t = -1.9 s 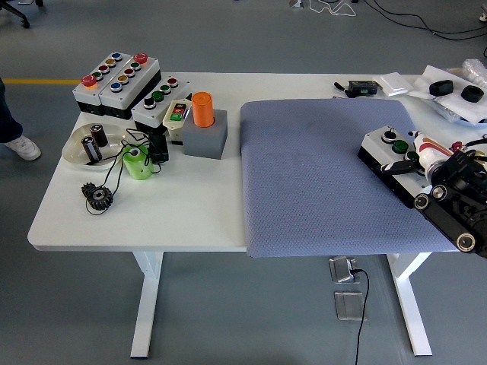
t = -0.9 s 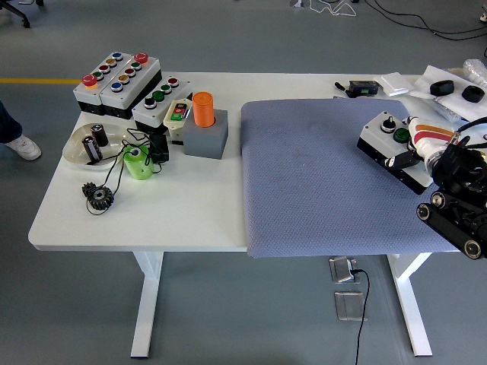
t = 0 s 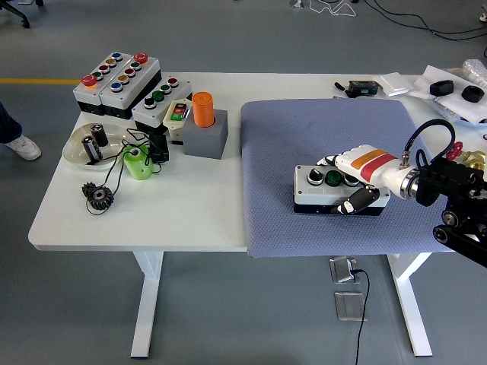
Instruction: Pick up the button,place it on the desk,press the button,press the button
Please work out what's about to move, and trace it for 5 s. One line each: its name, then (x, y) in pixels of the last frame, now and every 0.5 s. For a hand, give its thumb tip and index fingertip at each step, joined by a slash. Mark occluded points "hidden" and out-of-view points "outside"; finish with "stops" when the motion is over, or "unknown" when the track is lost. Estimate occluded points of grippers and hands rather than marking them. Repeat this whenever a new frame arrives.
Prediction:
right robot hand: (332, 210)/(317, 164) (338, 215)/(323, 170) (338, 211)/(319, 159) (359, 185)/(351, 149) (376, 173)/(374, 153) (379, 185)/(377, 173) (374, 192)/(372, 180) (374, 193)/(372, 181) (374, 190)/(372, 179) (375, 185)/(373, 174) (374, 191)/(372, 180)

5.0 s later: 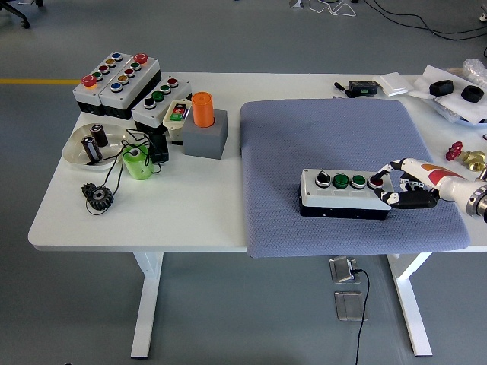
right robot hand: (374, 191)/(372, 180) (369, 185)/(369, 175) (362, 187)/(361, 177) (356, 191)/(356, 179) (352, 187)/(353, 179) (357, 187)/(356, 179) (360, 192)/(358, 182) (369, 153)/(366, 143) (418, 94)/(415, 76) (463, 65)/(465, 43) (477, 68)/(485, 55)

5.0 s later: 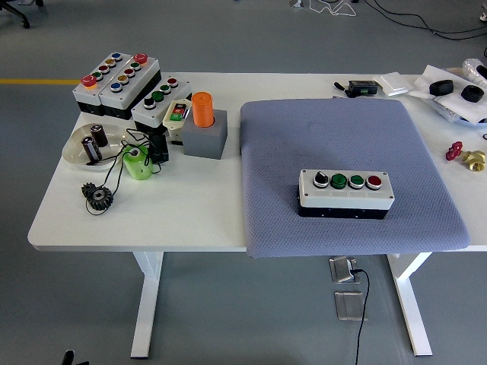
right robot hand: (477, 68)/(485, 55) (472, 75)/(482, 59) outside outside outside (481, 76)/(485, 67) (469, 87)/(482, 72) (472, 83)/(483, 69) (463, 78)/(472, 66) (449, 93)/(467, 66) (444, 97)/(468, 66)

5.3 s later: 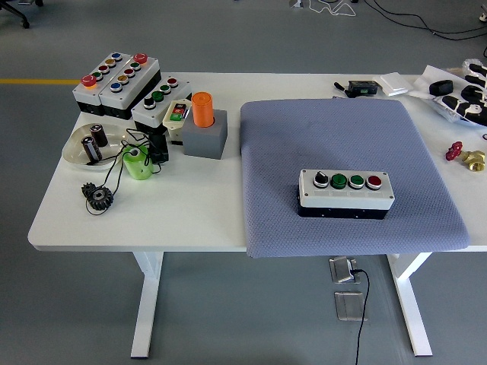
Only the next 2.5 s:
right robot hand: (443, 98)/(470, 66) (461, 101)/(468, 70) (480, 101)/(467, 73) (483, 108)/(462, 80) stops

